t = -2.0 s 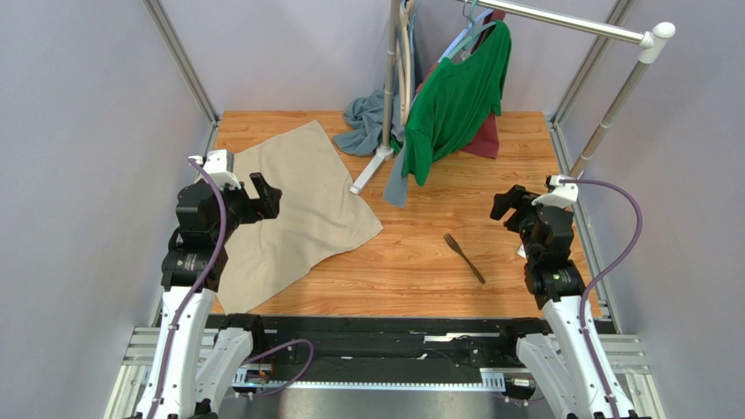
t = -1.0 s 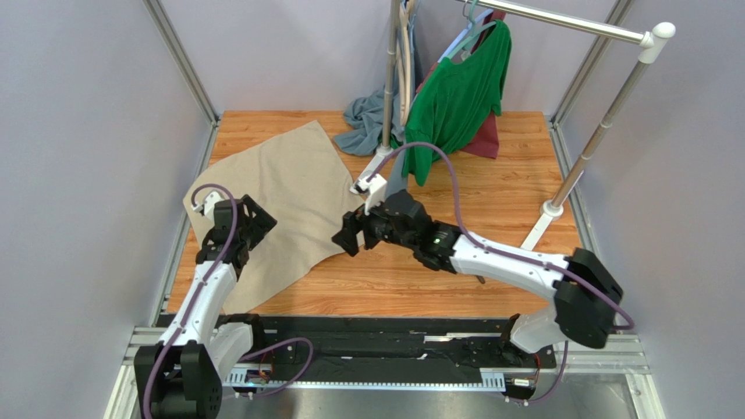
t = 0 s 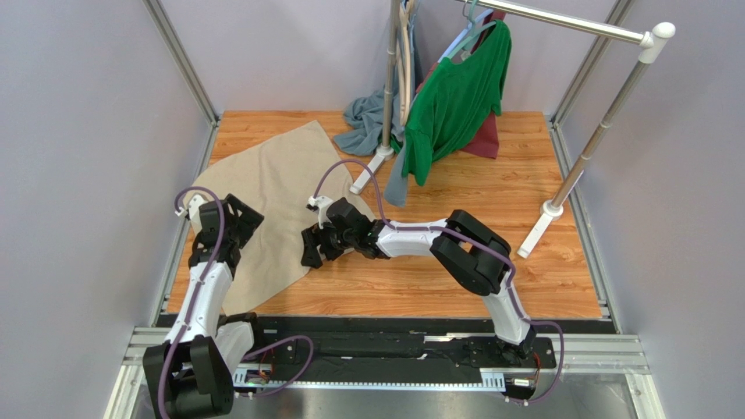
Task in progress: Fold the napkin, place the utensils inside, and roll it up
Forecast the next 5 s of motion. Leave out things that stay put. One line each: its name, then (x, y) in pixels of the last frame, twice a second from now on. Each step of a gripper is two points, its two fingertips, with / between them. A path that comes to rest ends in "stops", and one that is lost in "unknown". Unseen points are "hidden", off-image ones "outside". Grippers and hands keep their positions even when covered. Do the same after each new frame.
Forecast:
robot's left gripper: (237, 238)/(255, 214) (234, 231)/(252, 207) (263, 213)/(285, 200) (343, 220)/(365, 223) (382, 232)/(395, 234) (376, 243)/(391, 245) (376, 240)/(391, 241) (378, 239)/(393, 241) (380, 237)/(393, 239) (382, 238)/(384, 238) (374, 235)/(374, 235)
robot's right gripper: (302, 263)/(319, 251) (300, 278)/(318, 266) (323, 242)/(345, 229) (395, 239)/(419, 235) (426, 226)/(451, 228) stops

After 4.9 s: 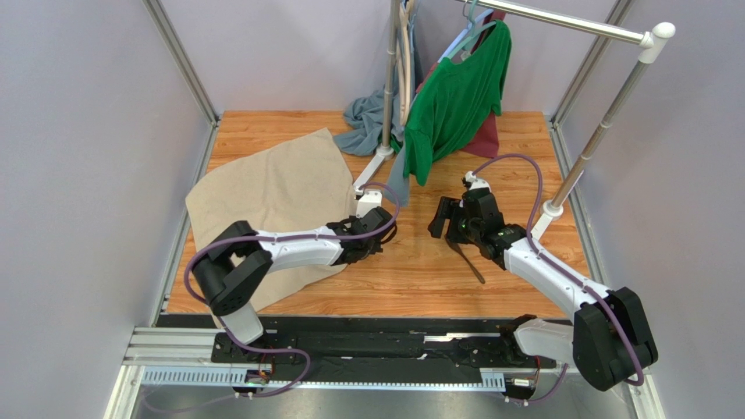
beige cloth napkin: (277, 219) (294, 224) (307, 229) (312, 231) stops
robot's left gripper: (372, 238)/(372, 238) (398, 229)/(398, 229) (420, 225)/(420, 225) (421, 227)/(423, 227) (371, 220)/(396, 221) (259, 205)/(283, 191) (218, 228)/(238, 208) (199, 227)/(216, 207) (211, 225)/(217, 217) (202, 216)/(214, 201) (203, 216)/(219, 198)
robot's right gripper: (429, 228)/(454, 231) (432, 227)/(456, 231) (434, 226)/(459, 230) (427, 232)/(450, 236) (419, 236)/(441, 241) (414, 235)/(429, 238) (415, 233)/(426, 235) stops

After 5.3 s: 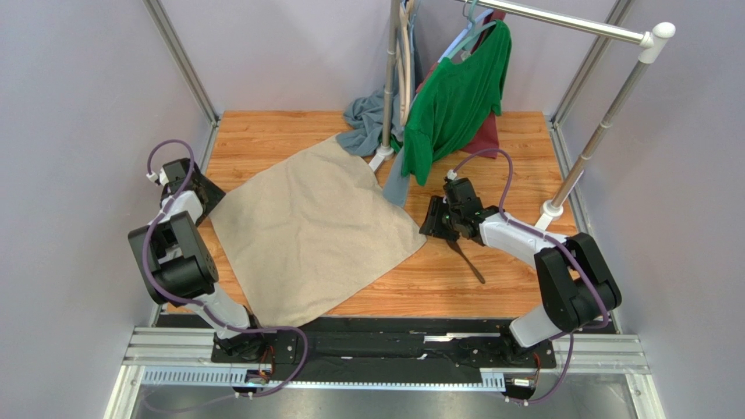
robot's left gripper: (202, 216)/(218, 198) (213, 211)/(214, 210) (207, 207)/(213, 201) (206, 206)/(223, 189) (278, 185)/(297, 178) (290, 199)/(309, 193) (298, 207)/(317, 202) (282, 219)/(299, 208) (294, 229)/(309, 219) (316, 239)/(328, 234) (323, 235)/(334, 231)
robot's right gripper: (421, 231)/(433, 234) (421, 231)/(434, 234) (421, 231)/(434, 233) (422, 232)/(435, 235) (422, 241)/(434, 243) (418, 239)/(425, 240) (413, 236)/(413, 236) (351, 227)/(351, 227) (335, 238)/(350, 235) (370, 251)/(385, 248) (383, 249)/(396, 246)

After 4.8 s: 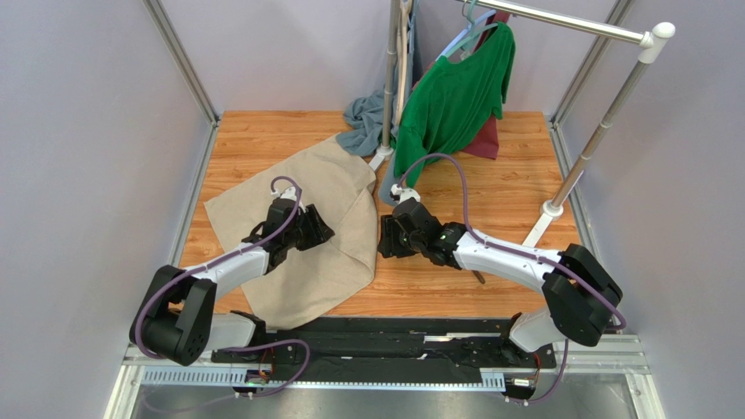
beige cloth napkin: (302, 229) (302, 229) (302, 229) (302, 229) (295, 228) (285, 227) (276, 226) (269, 224) (262, 223) (258, 223) (255, 222)
robot's left gripper: (321, 237)/(333, 232) (327, 235)/(337, 231) (331, 236)/(339, 233) (334, 233)/(334, 233) (300, 208)/(300, 208) (253, 211)/(253, 211) (233, 201)/(233, 201) (218, 202)/(218, 202) (208, 206)/(208, 206) (197, 219)/(197, 219) (190, 217)/(190, 217)
robot's right gripper: (379, 248)/(393, 246) (385, 250)/(398, 248) (386, 248)/(399, 246) (387, 250)/(401, 248) (401, 234)/(415, 233) (410, 226)/(424, 225) (409, 218)/(423, 217) (407, 217)/(420, 217) (405, 218)/(419, 217) (403, 219)/(416, 218) (372, 235)/(387, 233)

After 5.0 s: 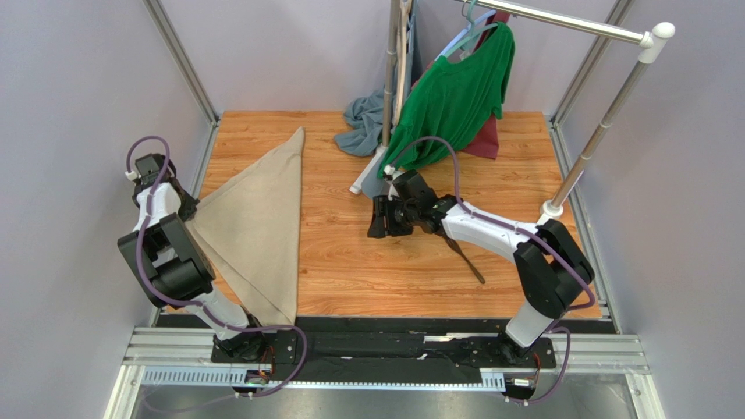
beige cloth napkin: (255, 222) (252, 221) (251, 221) (251, 221) (252, 221) (261, 218) (298, 207) (304, 206) (301, 206) (297, 206) (294, 206)
robot's left gripper: (189, 217)/(189, 217) (186, 213)/(186, 213) (188, 213)/(188, 213) (192, 212)/(192, 212) (194, 211)/(194, 211) (210, 204)/(210, 204) (244, 198)/(244, 198) (242, 204)/(242, 204) (235, 195)/(235, 195) (228, 199)/(228, 199) (220, 203)/(220, 203)
robot's right gripper: (368, 235)/(383, 233) (323, 244)/(338, 242) (300, 241)/(313, 240) (289, 230)/(300, 231) (290, 227)/(294, 227) (301, 221)/(301, 221) (343, 198)/(344, 198) (339, 205)/(352, 205) (353, 218)/(368, 218) (355, 225)/(370, 224) (354, 238)/(369, 237)

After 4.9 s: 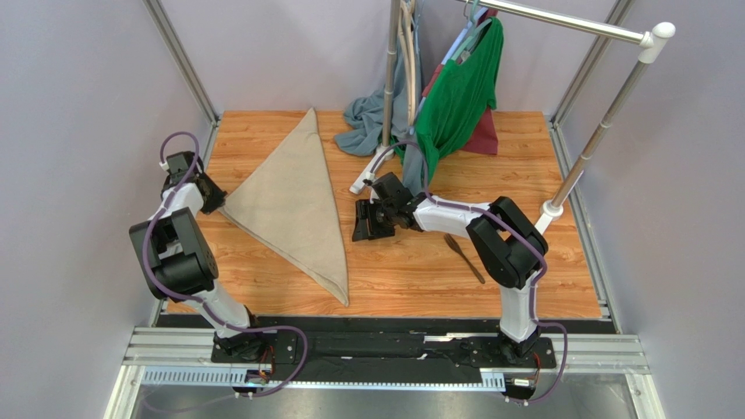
robot's left gripper: (221, 203)/(221, 203) (221, 207)/(221, 207) (213, 206)/(213, 206) (214, 207)/(214, 207) (213, 206)/(213, 206) (213, 205)/(213, 205) (205, 205)/(221, 189) (245, 185)/(264, 172) (284, 202)/(303, 192) (292, 143)/(310, 135) (296, 134)/(311, 128)
robot's right gripper: (354, 238)/(369, 237) (350, 242)/(365, 240) (347, 264)/(362, 261) (338, 280)/(353, 275) (336, 291)/(351, 285) (335, 293)/(350, 285) (336, 296)/(351, 285) (339, 298)/(354, 287) (343, 273)/(359, 262) (337, 263)/(351, 257) (336, 271)/(349, 267)

